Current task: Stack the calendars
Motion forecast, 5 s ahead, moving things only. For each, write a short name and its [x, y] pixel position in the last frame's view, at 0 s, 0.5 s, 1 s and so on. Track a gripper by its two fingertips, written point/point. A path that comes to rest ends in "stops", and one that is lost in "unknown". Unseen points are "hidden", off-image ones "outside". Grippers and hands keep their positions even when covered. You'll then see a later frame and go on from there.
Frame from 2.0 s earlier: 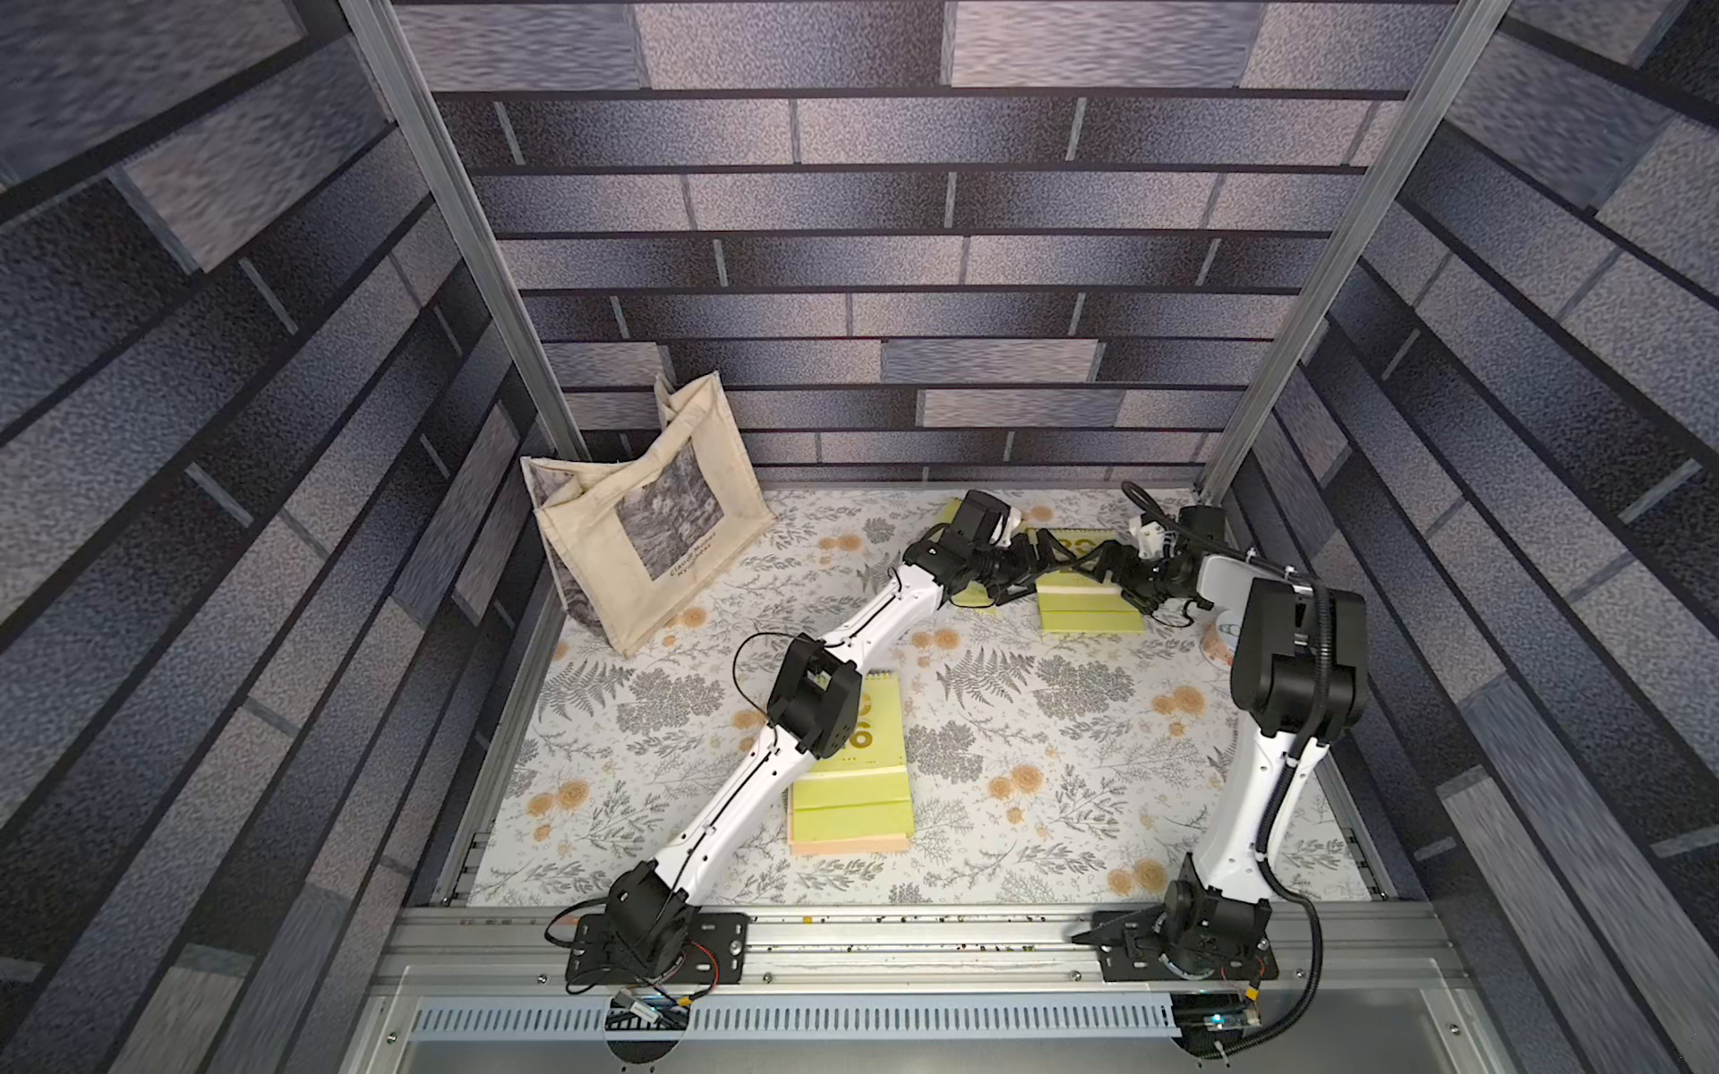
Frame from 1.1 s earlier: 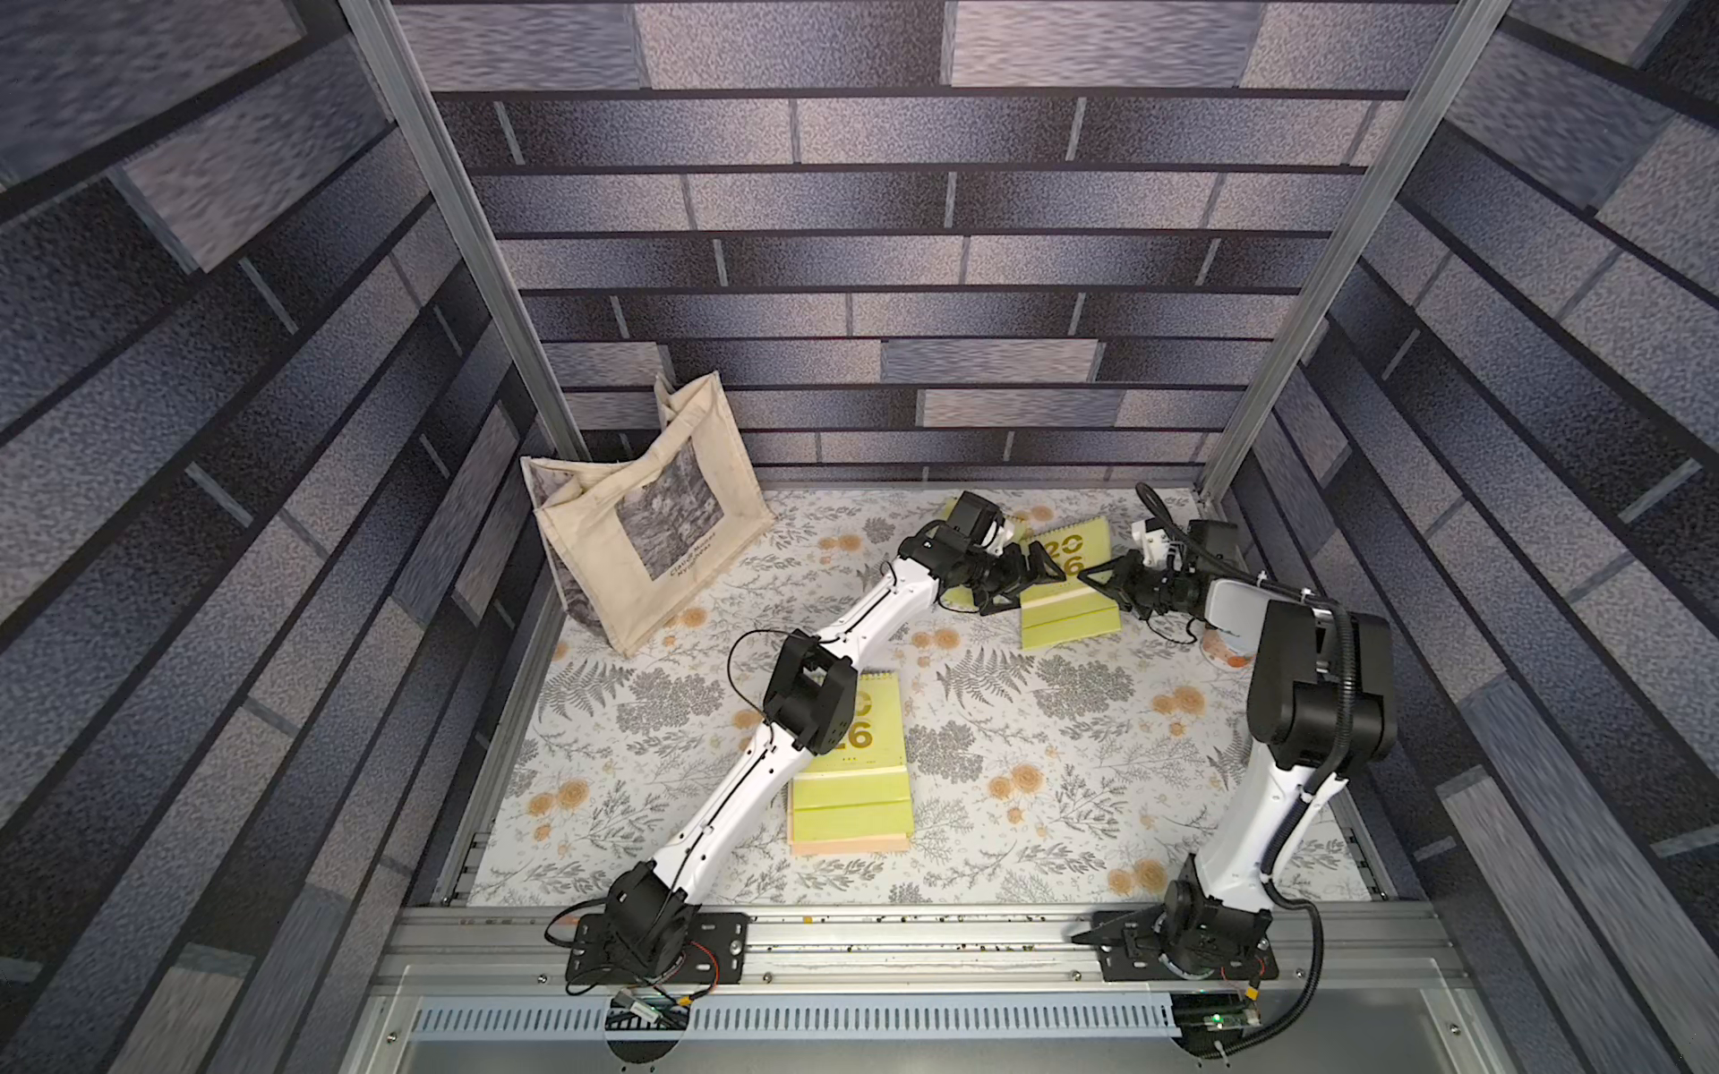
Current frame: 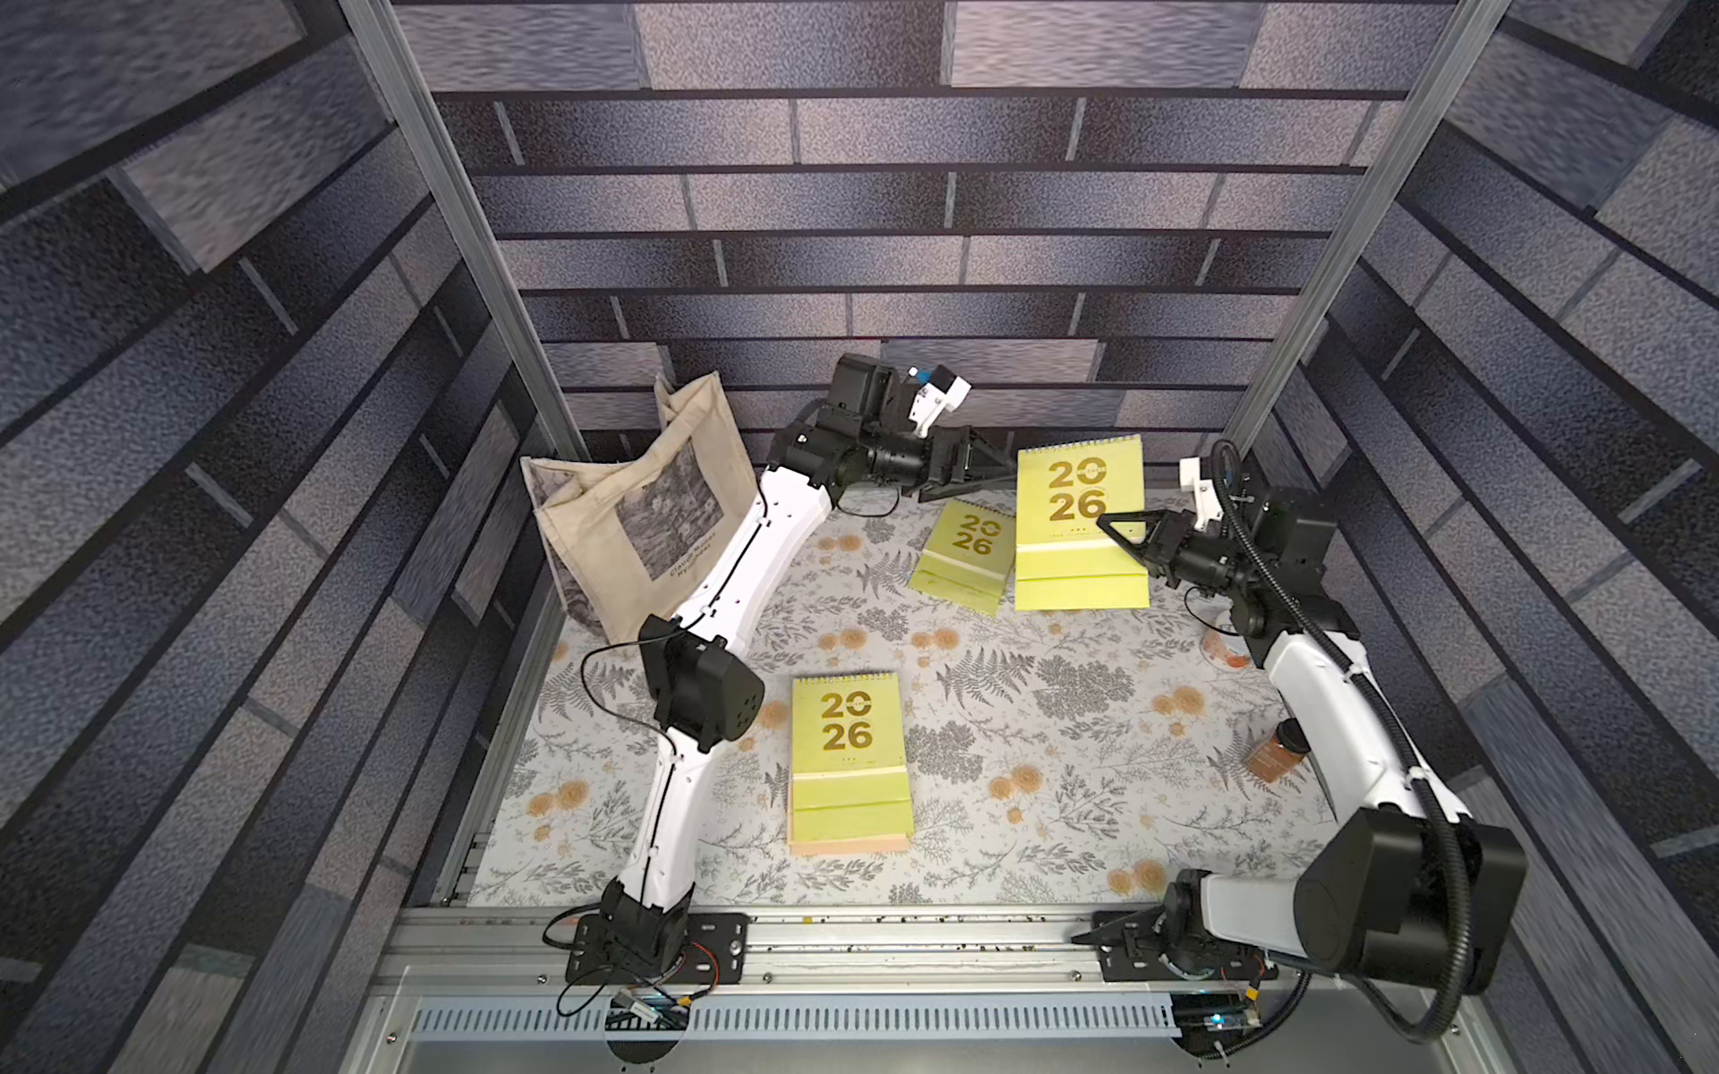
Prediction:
yellow-green 2026 desk calendar: [1080, 524] [1012, 524] [956, 528] [913, 537] [889, 537] [863, 555] [844, 573] [840, 589] [846, 593] [846, 591] [853, 629]
robot's left gripper: [980, 487]/[1014, 472] [908, 535]/[934, 512] [858, 521]/[878, 505] [853, 530]/[872, 511] [845, 522]/[854, 510] [843, 514]/[844, 511] [813, 545]/[815, 544] [816, 555]/[818, 553] [823, 558]/[825, 556] [806, 560]/[821, 549] [764, 567]/[783, 547]
robot's right gripper: [1103, 519]/[1104, 522] [1031, 513]/[1032, 515] [987, 514]/[988, 516] [921, 532]/[922, 534] [907, 528]/[908, 531] [894, 537]/[895, 543] [917, 546]/[915, 550] [908, 551]/[902, 554] [877, 561]/[875, 562] [875, 560]/[874, 560] [878, 604]/[878, 606]

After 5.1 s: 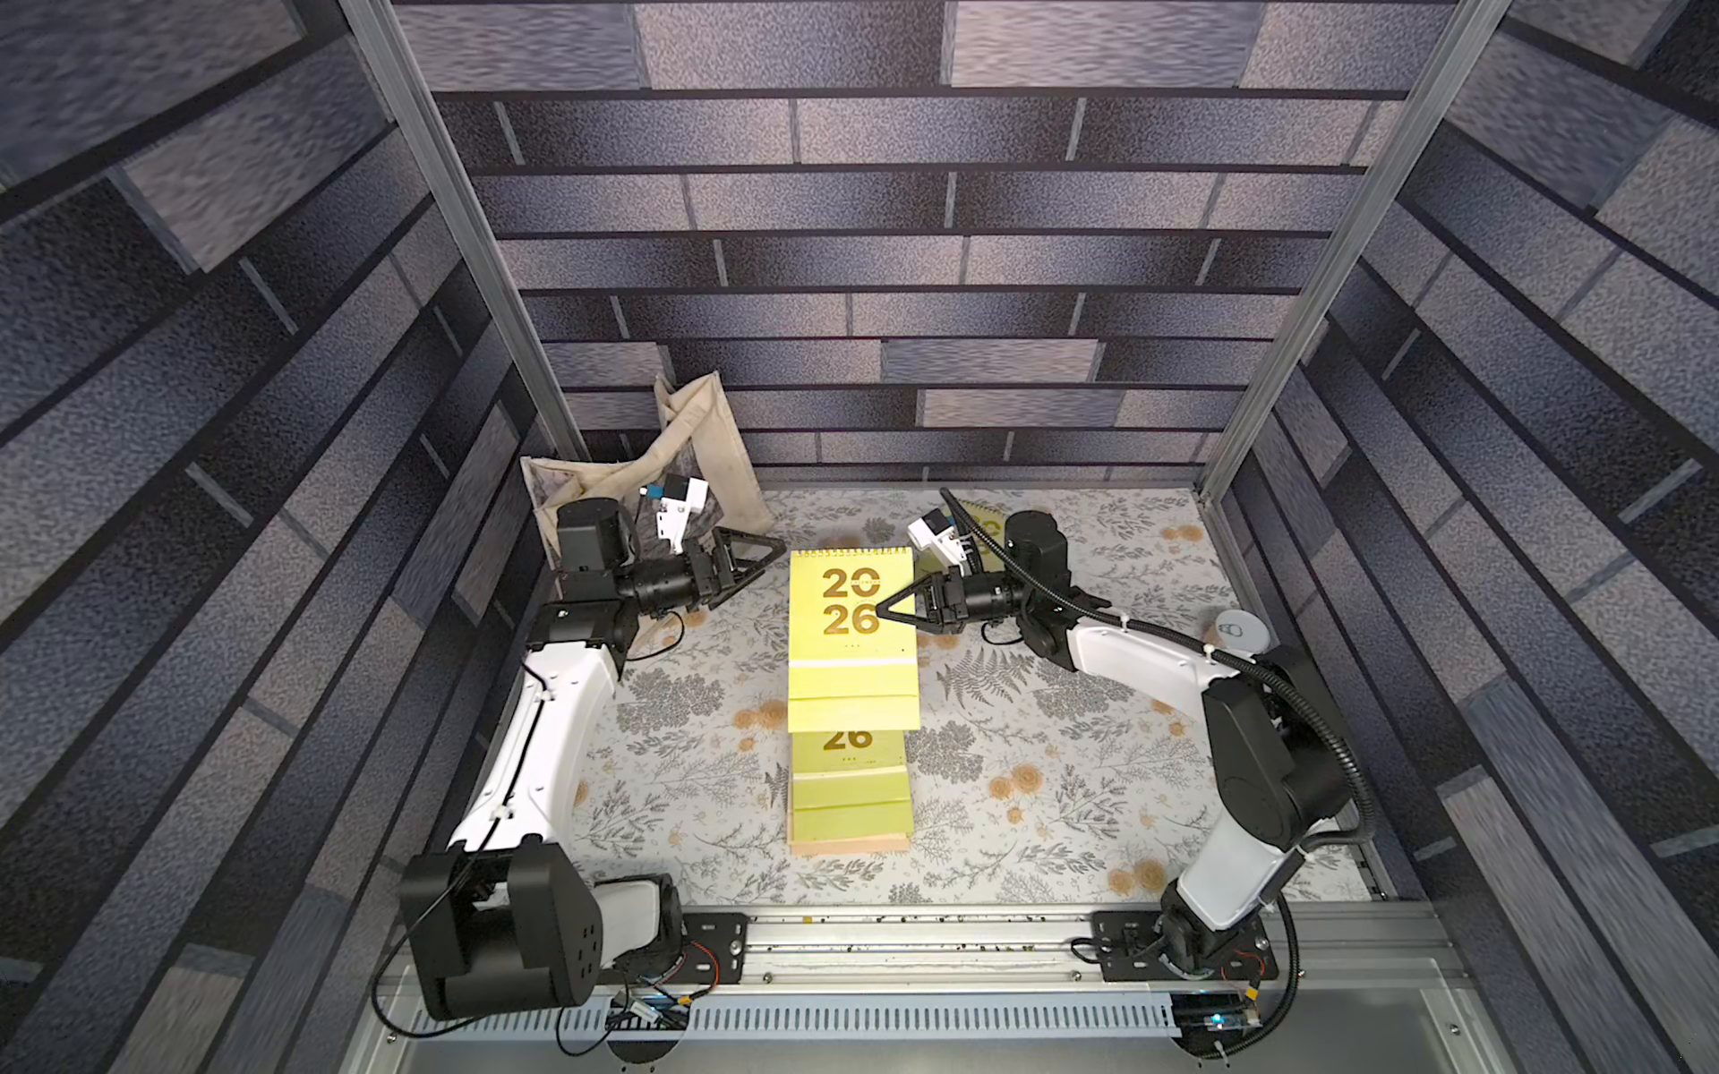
yellow-green 2026 desk calendar: [854, 639] [849, 671] [846, 714] [848, 729] [849, 737] stops
robot's right gripper: [876, 612]/[877, 613] [873, 641]/[874, 643] [867, 682]/[868, 684] [865, 700]/[867, 702] [867, 707]/[869, 709] [867, 709]/[870, 711] [870, 717]/[879, 722] [869, 712]/[883, 717] [869, 708]/[891, 713] [872, 711]/[900, 714] [896, 669]/[931, 672]

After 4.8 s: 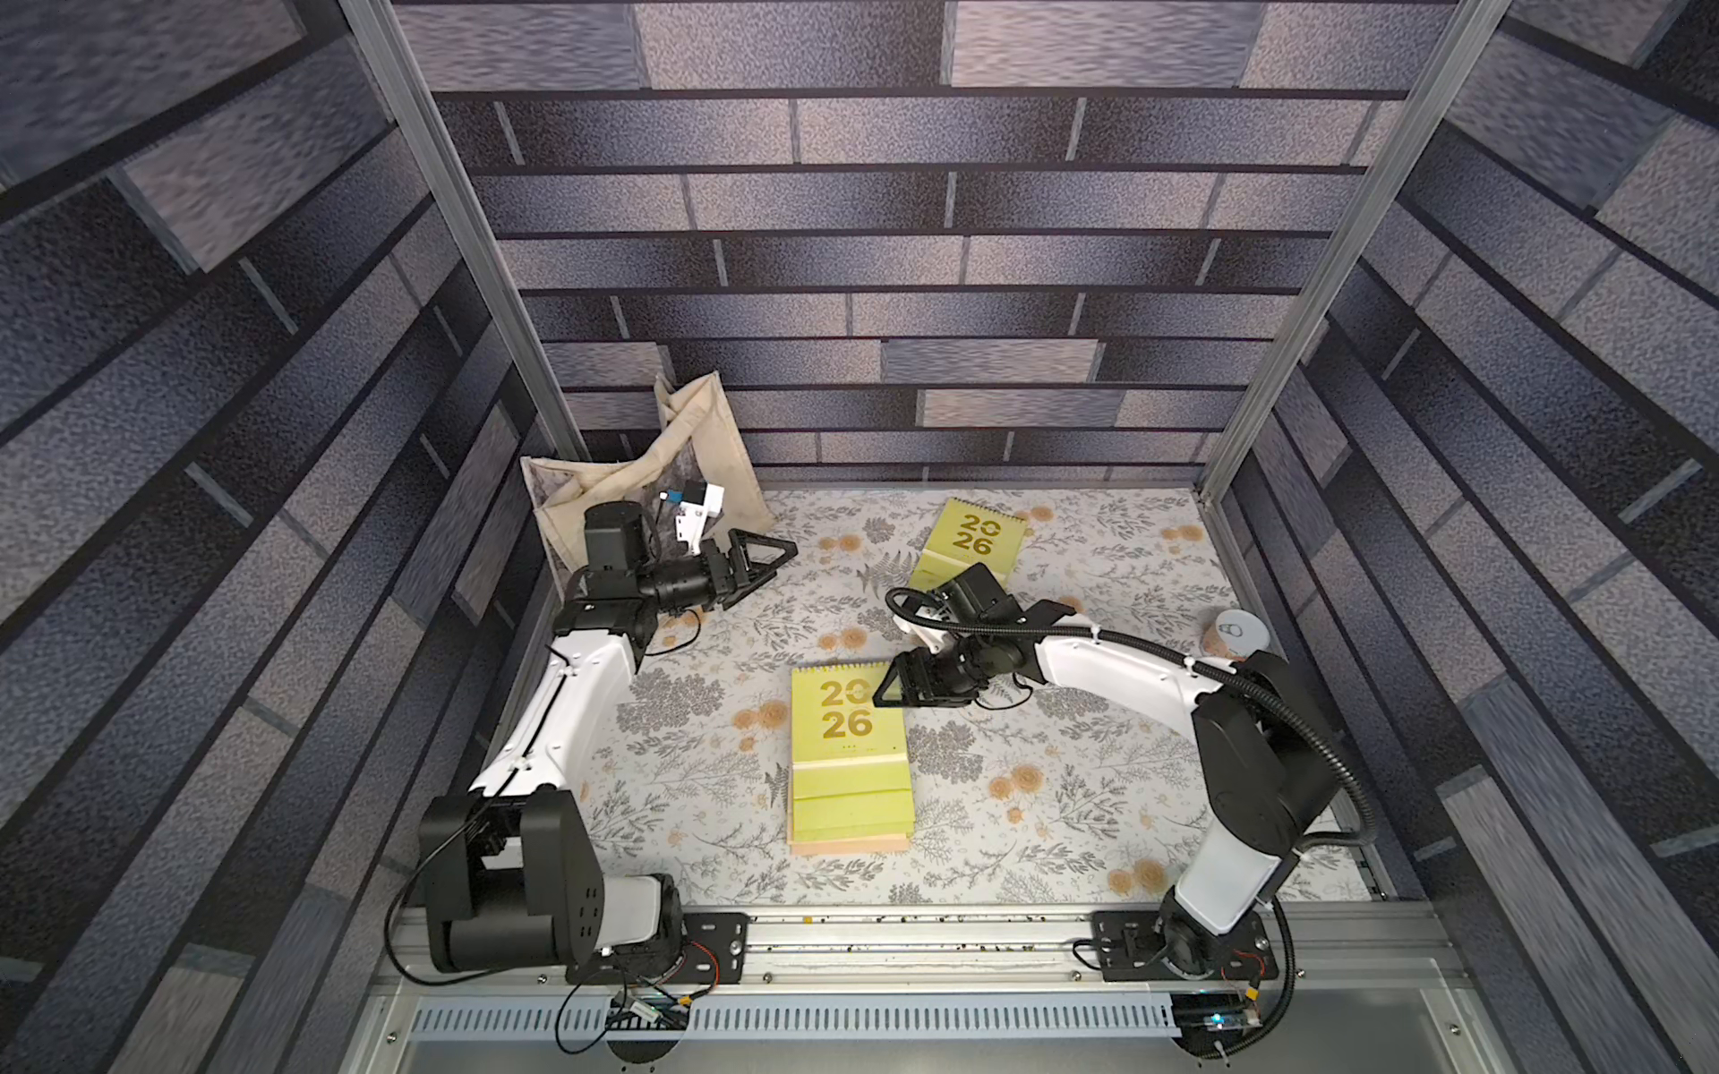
robot's left gripper: [776, 570]/[796, 550] [855, 536]/[886, 515] [896, 511]/[938, 497] [891, 528]/[935, 518] [892, 533]/[936, 523] [910, 543]/[951, 530] [922, 545]/[959, 530] [929, 548]/[964, 529] [940, 532]/[971, 511] [965, 533]/[994, 513] [951, 539]/[983, 517]
robot's right gripper: [878, 698]/[911, 699] [953, 602]/[995, 614] [988, 560]/[1036, 571] [995, 552]/[1039, 570] [986, 544]/[1026, 566] [978, 534]/[1013, 557] stops

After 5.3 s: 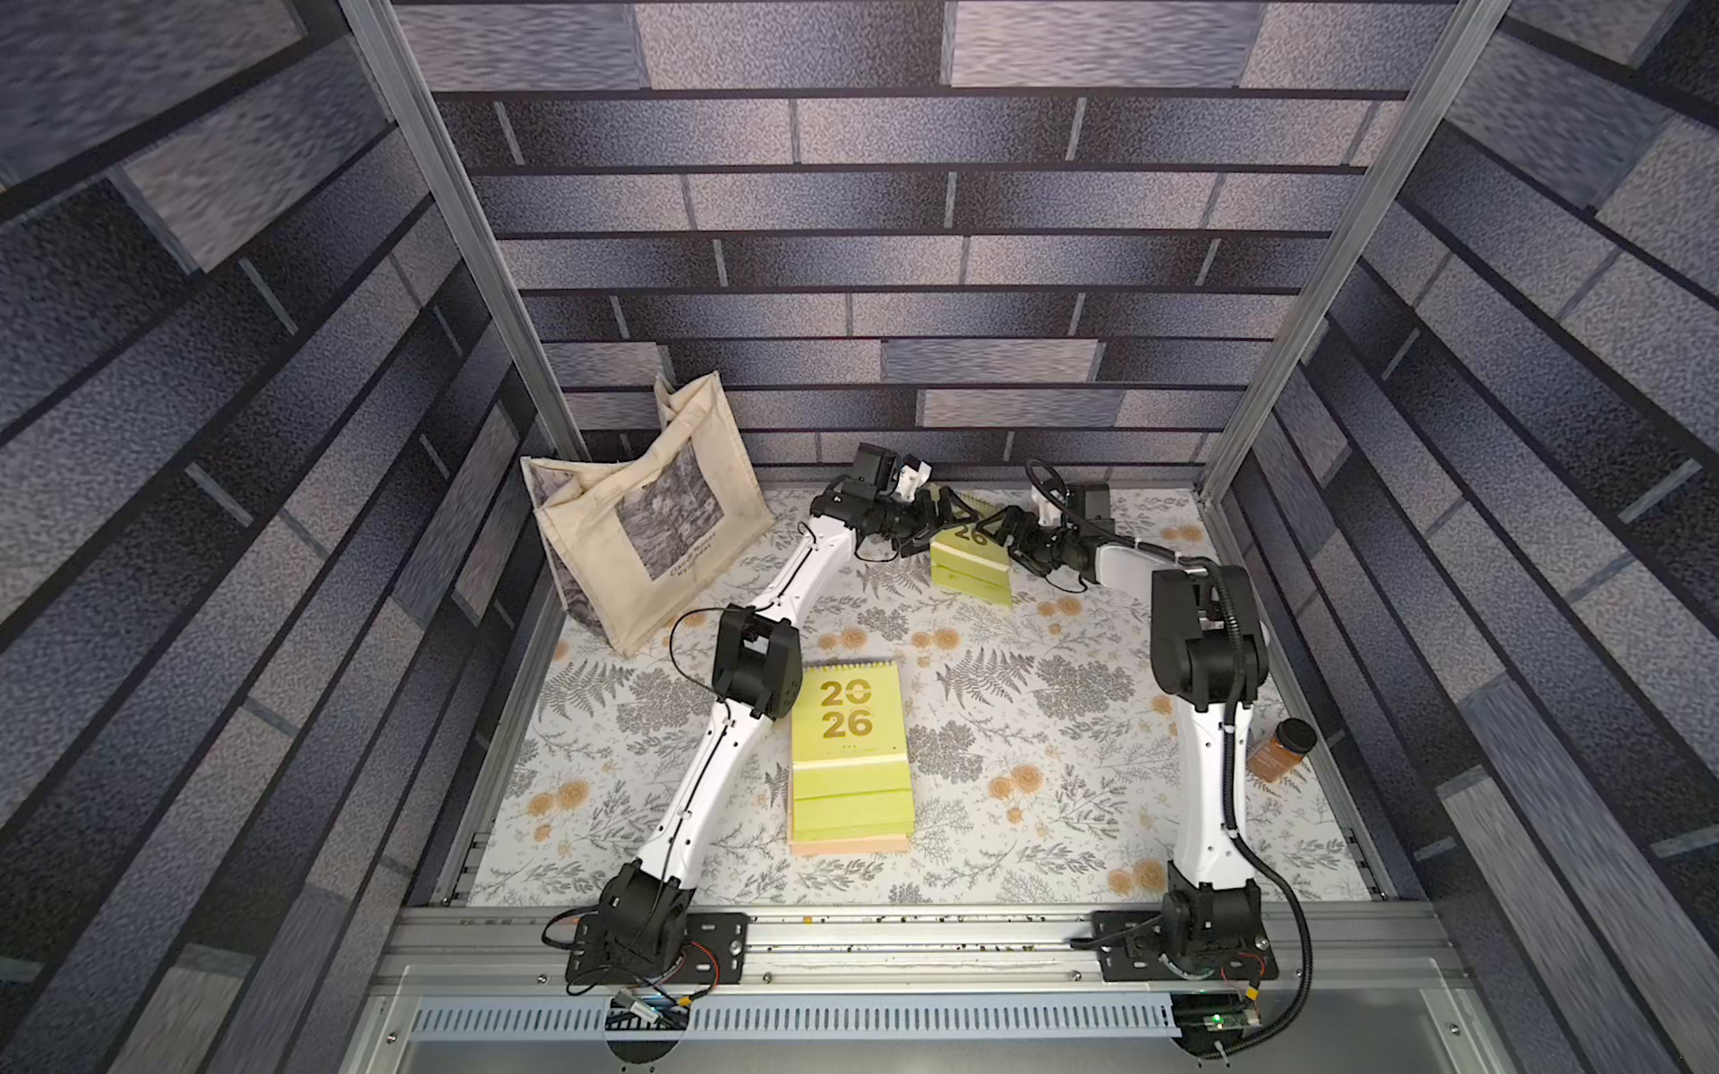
yellow-green 2026 desk calendar: [972, 548] [964, 553] [970, 545] [964, 542] [919, 506] [865, 522] [846, 540] [852, 559] [857, 577] stops
robot's left gripper: [943, 540]/[977, 517] [938, 558]/[968, 534] [952, 546]/[955, 543] [942, 537]/[946, 535] [914, 470]/[918, 470] [847, 537]/[851, 535] [808, 564]/[809, 564] [821, 579]/[821, 580] [829, 583]/[830, 583] [834, 581]/[835, 582] [827, 567]/[832, 570]
robot's right gripper: [977, 529]/[1005, 552] [977, 529]/[1005, 552] [977, 529]/[1005, 552] [983, 546]/[1009, 571] [1010, 508]/[1036, 523] [1001, 530]/[1019, 532] [950, 558]/[959, 553] [920, 551]/[919, 539] [898, 548]/[895, 540] [887, 553]/[886, 552] [882, 561]/[881, 560]

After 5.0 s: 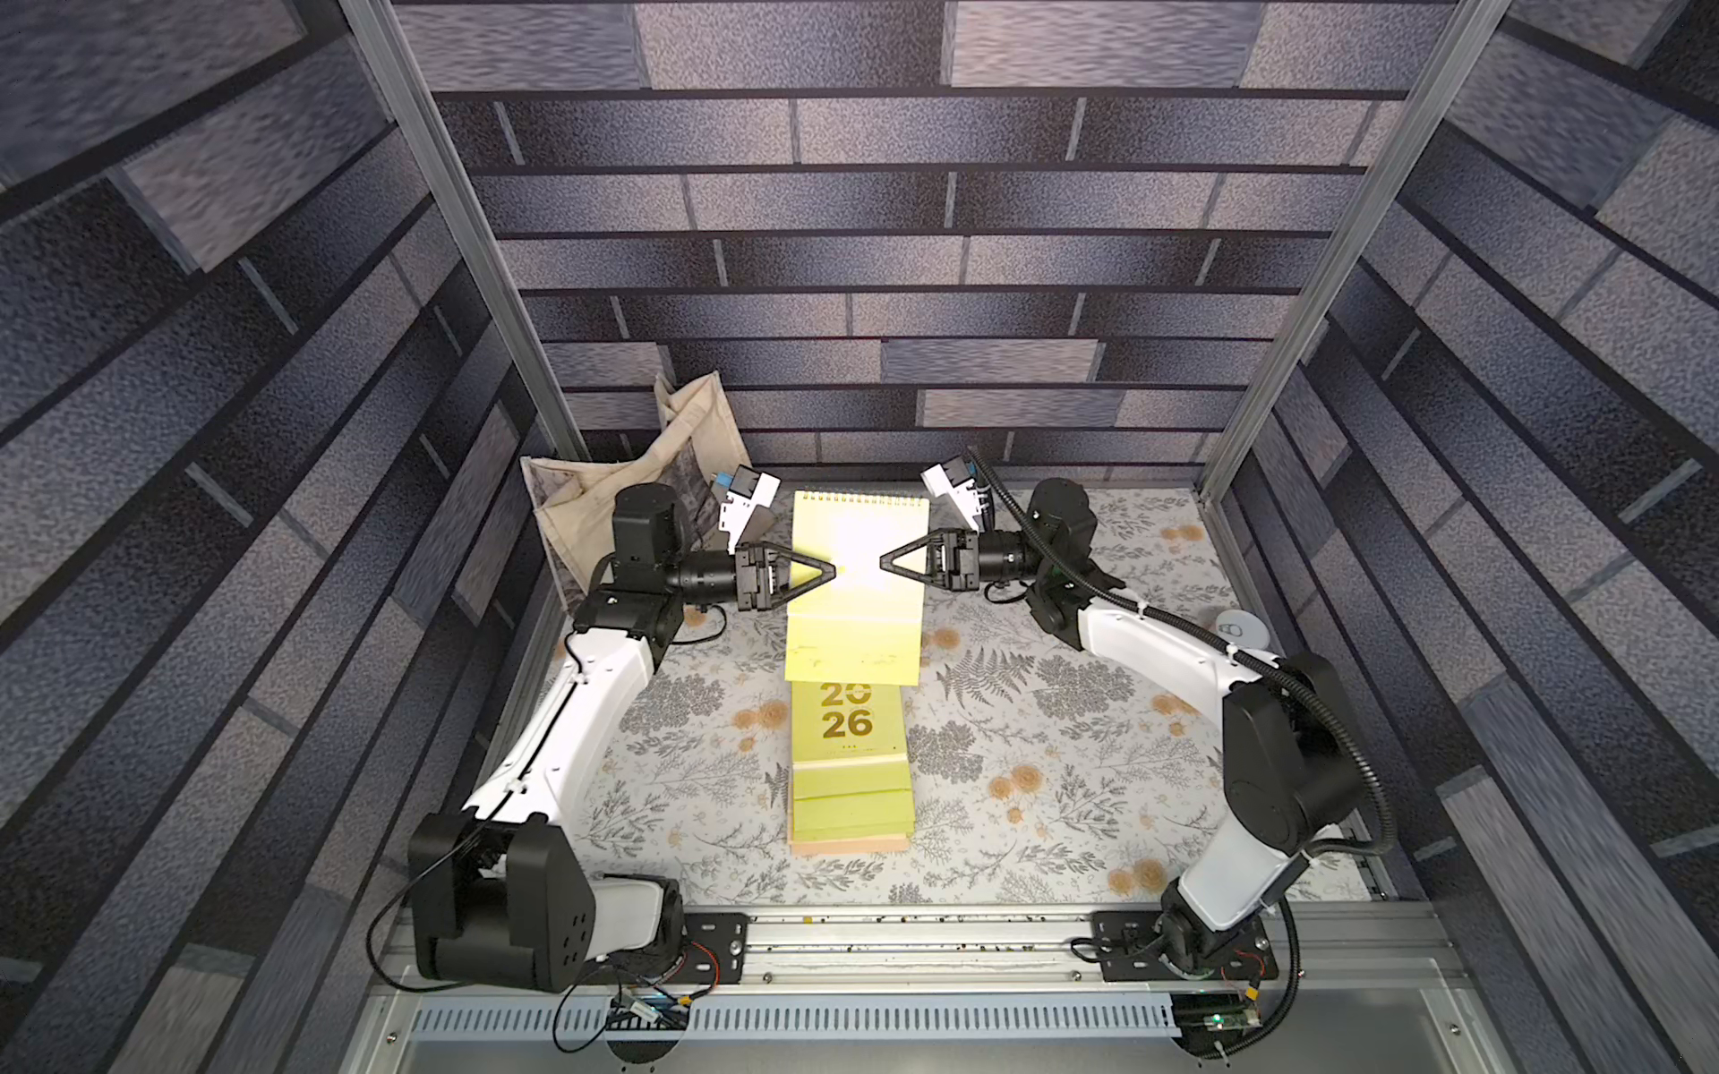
yellow-green 2026 desk calendar: [857, 588] [859, 605] [858, 605] [855, 599] [862, 614] [867, 651] [860, 687] [853, 723] [849, 732] stops
robot's left gripper: [827, 567]/[832, 570] [823, 567]/[825, 568] [823, 567]/[824, 568] [818, 557]/[820, 557] [816, 569]/[817, 568] [772, 559]/[782, 554] stops
robot's right gripper: [882, 561]/[881, 560] [880, 578]/[879, 578] [880, 582]/[876, 581] [883, 595]/[881, 595] [886, 604]/[885, 604] [896, 661]/[897, 661] [876, 705]/[878, 706] [869, 717]/[872, 719] [865, 720]/[868, 722] [868, 722]/[878, 727] [873, 722]/[894, 728]

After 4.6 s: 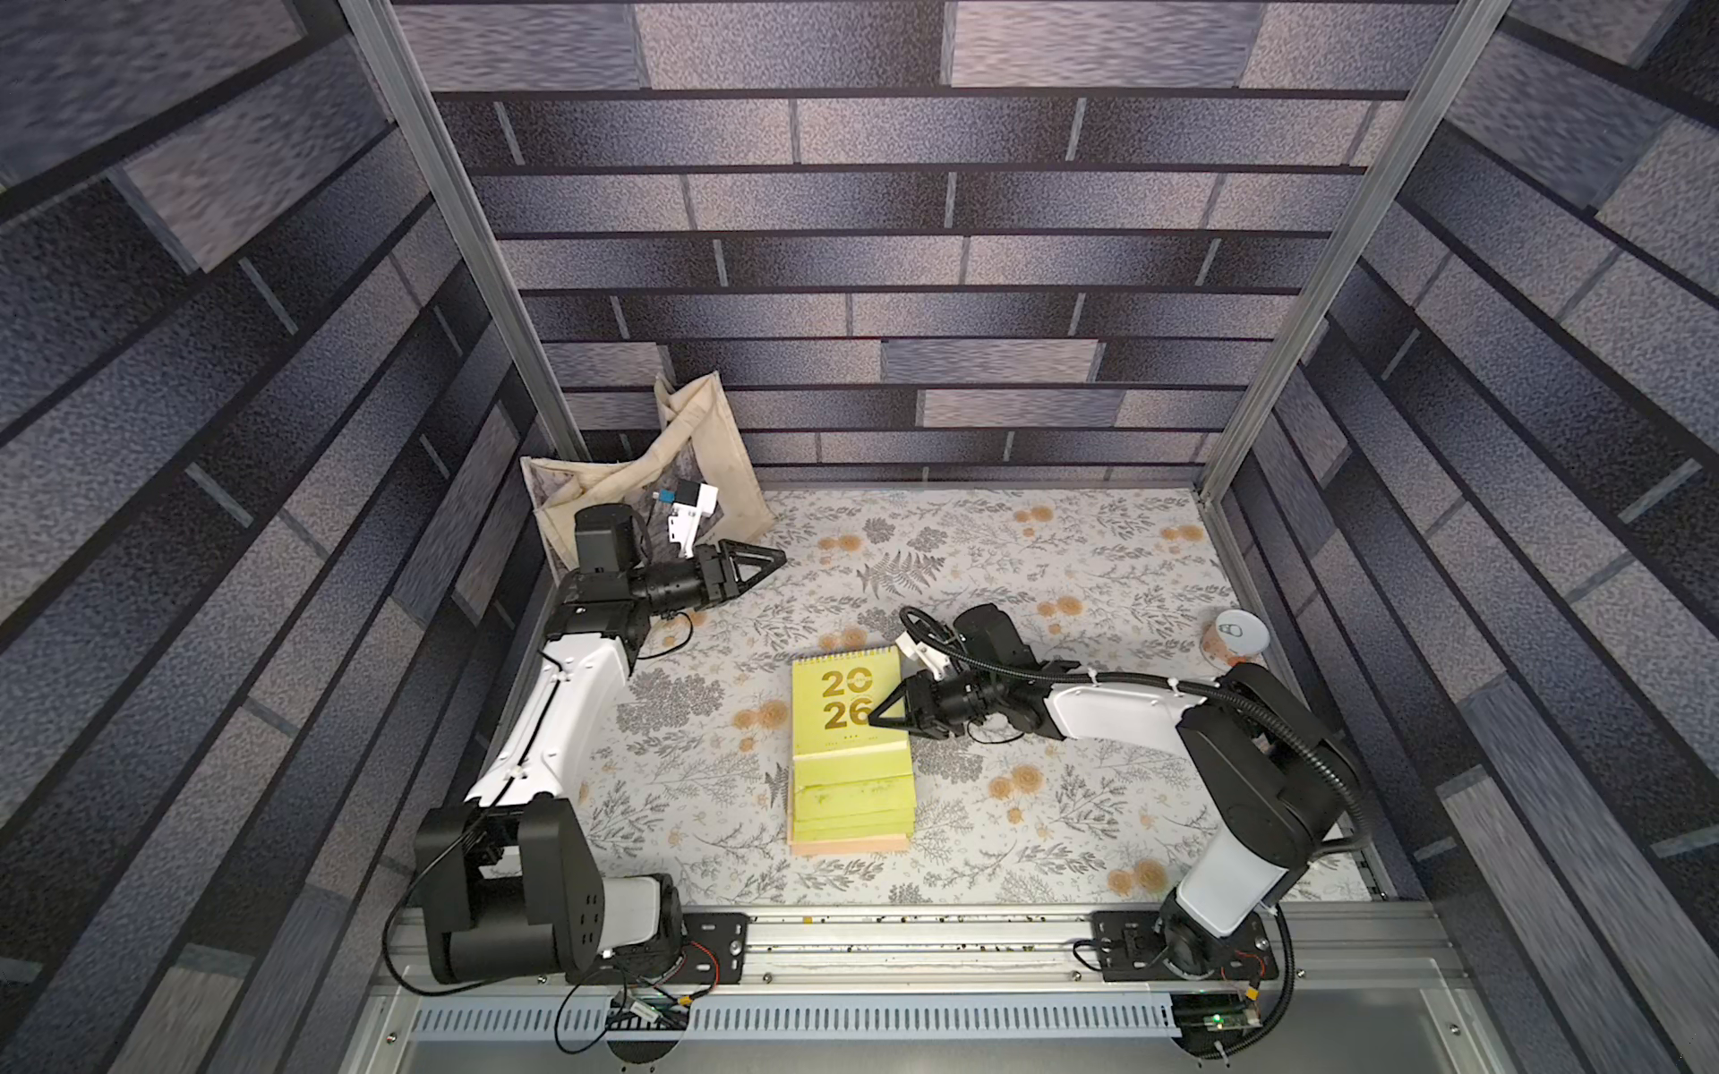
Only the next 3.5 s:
robot's left gripper: [772, 565]/[784, 558] [772, 566]/[786, 557] [757, 566]/[785, 547] [687, 585]/[740, 563] [645, 655]/[708, 637] [642, 646]/[705, 632] [656, 634]/[718, 626] [657, 632]/[718, 624]
robot's right gripper: [869, 721]/[881, 726] [877, 720]/[901, 725] [931, 679]/[990, 674] [1054, 594]/[1127, 593] [1089, 604]/[1158, 602] [1076, 623]/[1141, 620] [1084, 625]/[1147, 626] [1090, 627]/[1154, 630]

